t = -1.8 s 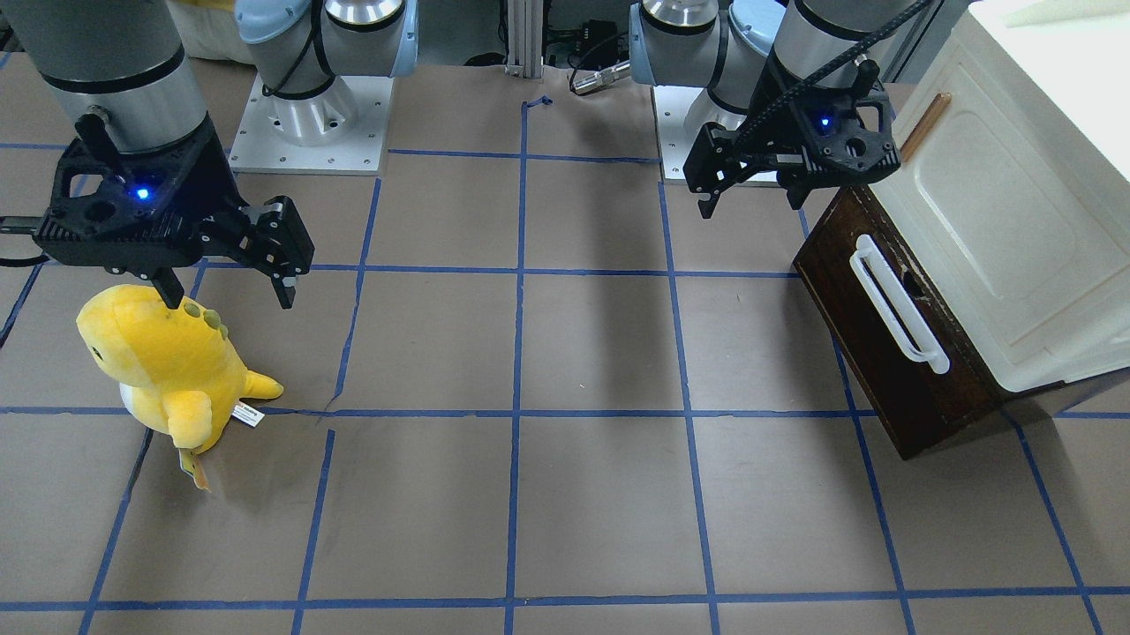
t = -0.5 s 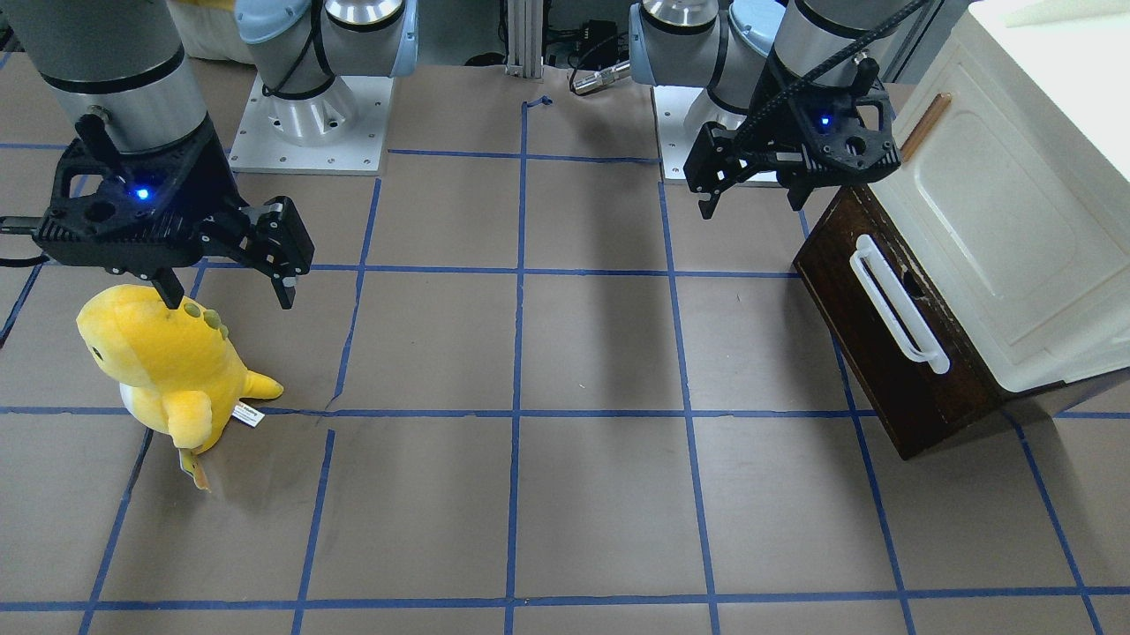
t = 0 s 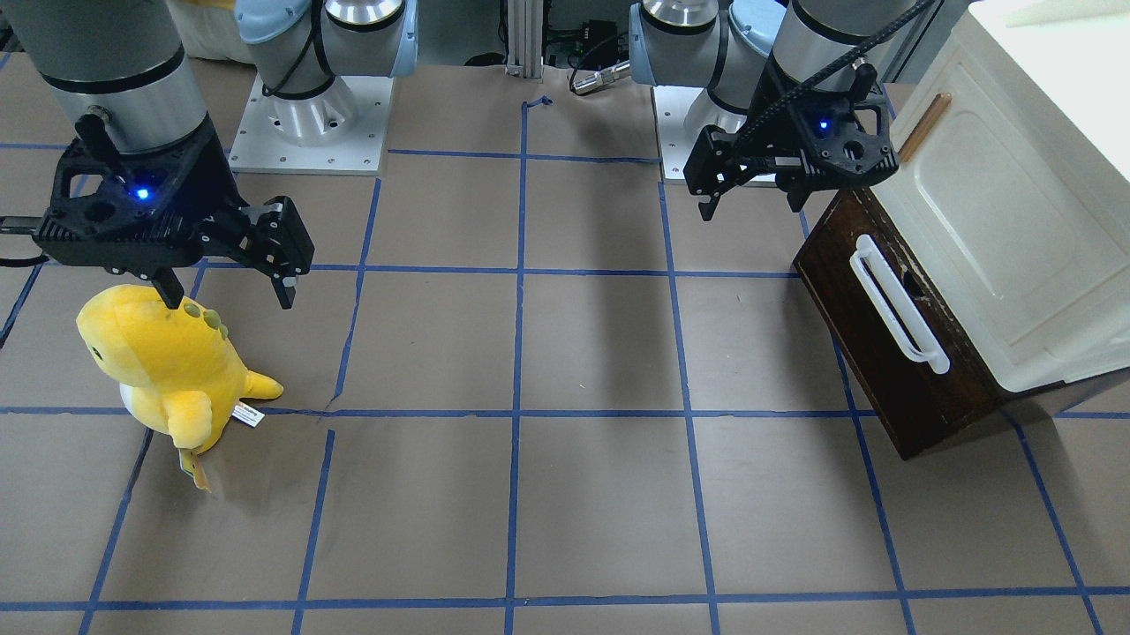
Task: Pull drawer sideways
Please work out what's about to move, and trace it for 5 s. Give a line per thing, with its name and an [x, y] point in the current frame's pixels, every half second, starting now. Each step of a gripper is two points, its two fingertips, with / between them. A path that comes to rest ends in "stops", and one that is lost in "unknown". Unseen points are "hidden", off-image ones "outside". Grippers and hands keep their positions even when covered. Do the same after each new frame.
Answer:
robot's left gripper: [787, 209]/[707, 218] [778, 217]/[700, 236] [764, 241]/[694, 273] [794, 279]/[733, 307] [838, 292]/[783, 311] [846, 305]/[800, 325] [858, 312]/[816, 330] [891, 309]/[848, 320] [911, 307]/[866, 317] [917, 306]/[877, 316] [912, 308]/[893, 313]

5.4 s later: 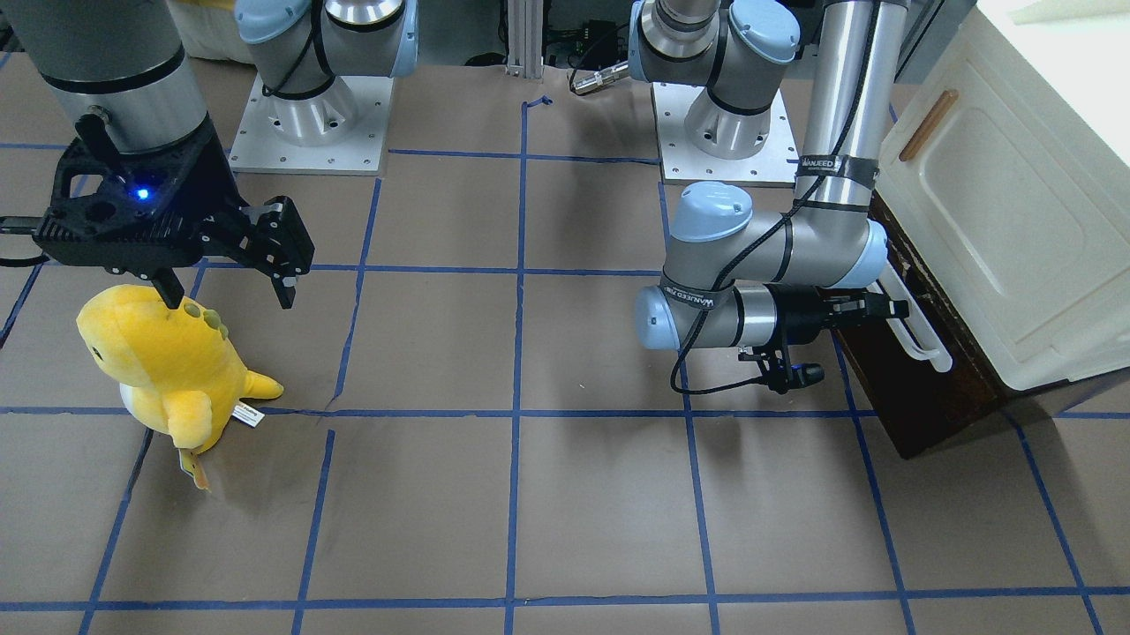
dark wooden drawer with white handle: [971, 298] [965, 301] [959, 302] [953, 303] [946, 304] [938, 306] [931, 307] [924, 308] [918, 309] [909, 311] [902, 313]
robot's left gripper: [908, 308]/[894, 311] [901, 309]/[887, 312] [894, 311]/[880, 314] [888, 313]/[875, 316] [883, 314]/[870, 317] [874, 315]/[862, 319] [866, 316]/[855, 319] [860, 317]/[850, 321] [854, 321]/[843, 324] [846, 324]/[835, 327] [836, 325]/[826, 329]

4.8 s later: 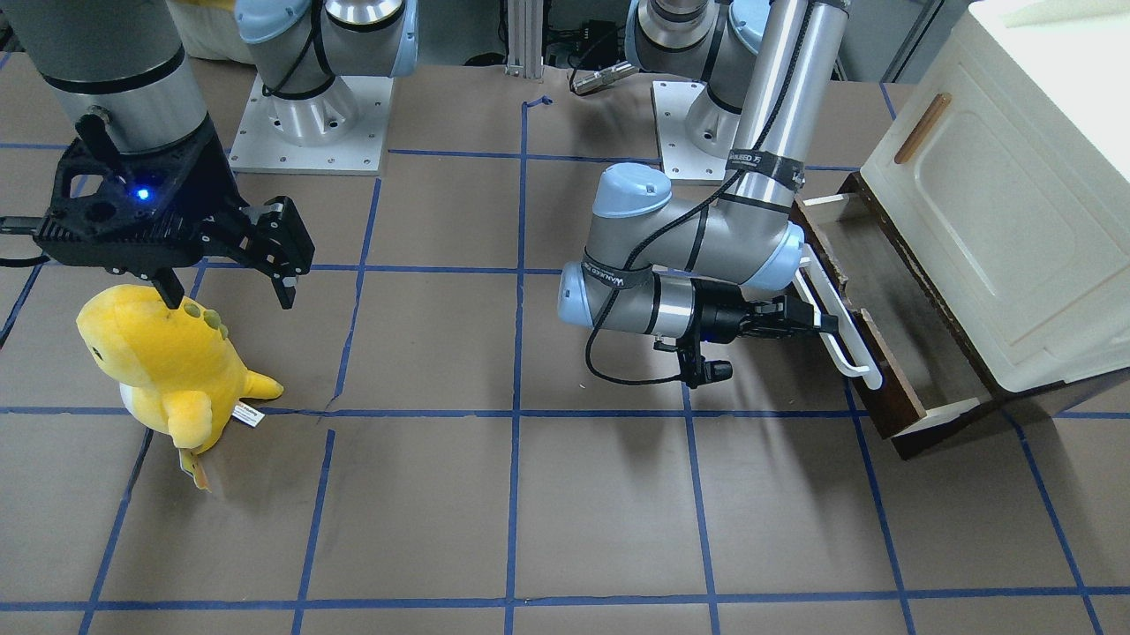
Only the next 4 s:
robot's left gripper: [839, 325]/[829, 328] [831, 326]/[821, 329] [828, 326]/[818, 330] [829, 324]/[814, 329] [832, 308]/[794, 328] [794, 292]/[733, 318] [766, 258]/[689, 281] [774, 210]/[691, 225] [802, 187]/[717, 197]

